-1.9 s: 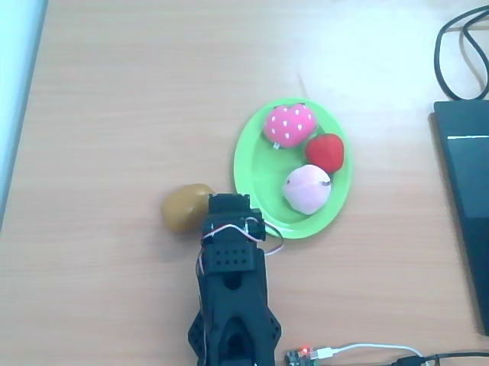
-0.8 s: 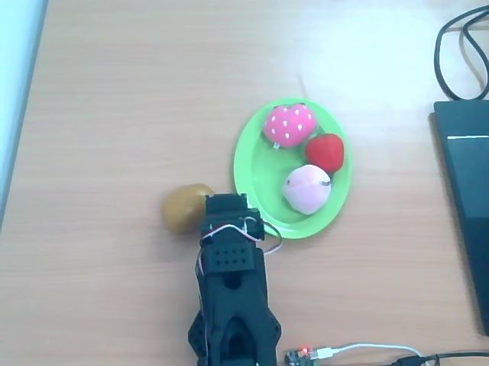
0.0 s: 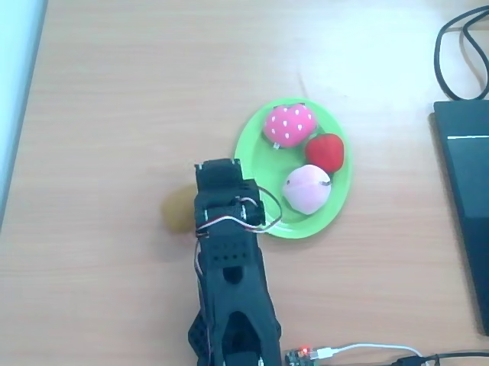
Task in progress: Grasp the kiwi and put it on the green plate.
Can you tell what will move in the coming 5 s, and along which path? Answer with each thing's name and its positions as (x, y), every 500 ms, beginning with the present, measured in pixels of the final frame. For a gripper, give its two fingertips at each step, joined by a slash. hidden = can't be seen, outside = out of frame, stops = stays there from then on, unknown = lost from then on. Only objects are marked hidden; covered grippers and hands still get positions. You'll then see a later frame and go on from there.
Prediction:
brown kiwi: (189, 208) (189, 208) (189, 208) (189, 208) (189, 208) (189, 208) (189, 208) (189, 211) (192, 214) (196, 218) (196, 209)
gripper: (224, 185)/(224, 185) (219, 196)/(214, 182) (214, 208)/(192, 162) (213, 208)/(190, 167) (225, 213)/(201, 177) (229, 223)/(203, 185) (226, 219)/(196, 181) (220, 228)/(189, 191) (217, 232)/(185, 199) (216, 232)/(190, 204) (216, 225)/(190, 196)

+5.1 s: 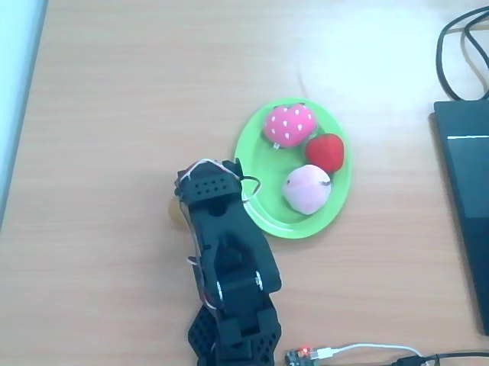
brown kiwi: (196, 207) (215, 179) (206, 161) (179, 138) (174, 128) hidden (177, 136) (173, 130) (181, 140) (180, 139) (185, 143)
gripper: (216, 219)/(191, 189) (231, 191)/(208, 155) (259, 178)/(241, 139) (254, 177)/(233, 137) (205, 165)/(178, 128) (189, 137)/(160, 100) (193, 143)/(166, 106) (206, 146)/(181, 109) (204, 151)/(178, 114) (205, 150)/(180, 114) (206, 156)/(182, 123)

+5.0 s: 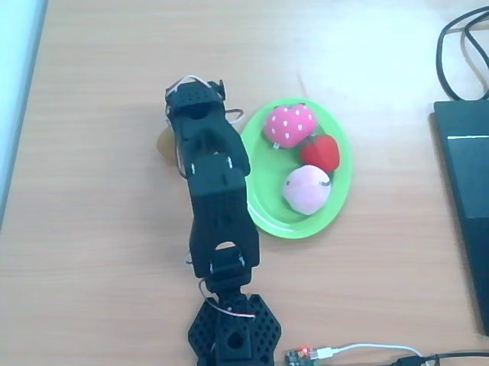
brown kiwi: (185, 143) (184, 143) (183, 136) (211, 123) (240, 138) (260, 158) (272, 167) stops
gripper: (206, 156)/(182, 123) (204, 157)/(184, 129) (202, 148)/(182, 121) (230, 137)/(215, 107) (253, 158)/(240, 127) (270, 183)/(259, 151) (286, 185)/(278, 153) (287, 186)/(276, 151) (281, 184)/(269, 144) (269, 186)/(254, 144) (230, 173)/(221, 145)

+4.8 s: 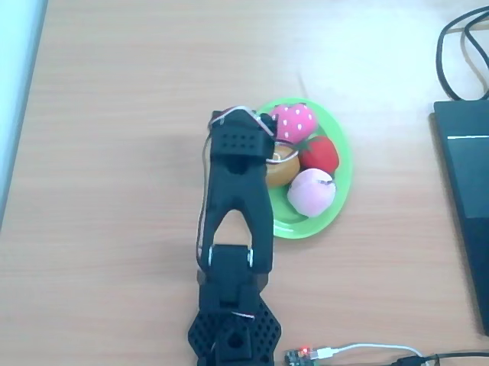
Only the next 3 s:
gripper: (247, 179)/(230, 138) (230, 173)/(229, 172) (230, 198)/(230, 198) (233, 212)/(233, 211) (229, 218)/(229, 218) (227, 232)/(227, 232) (227, 232)/(227, 232)

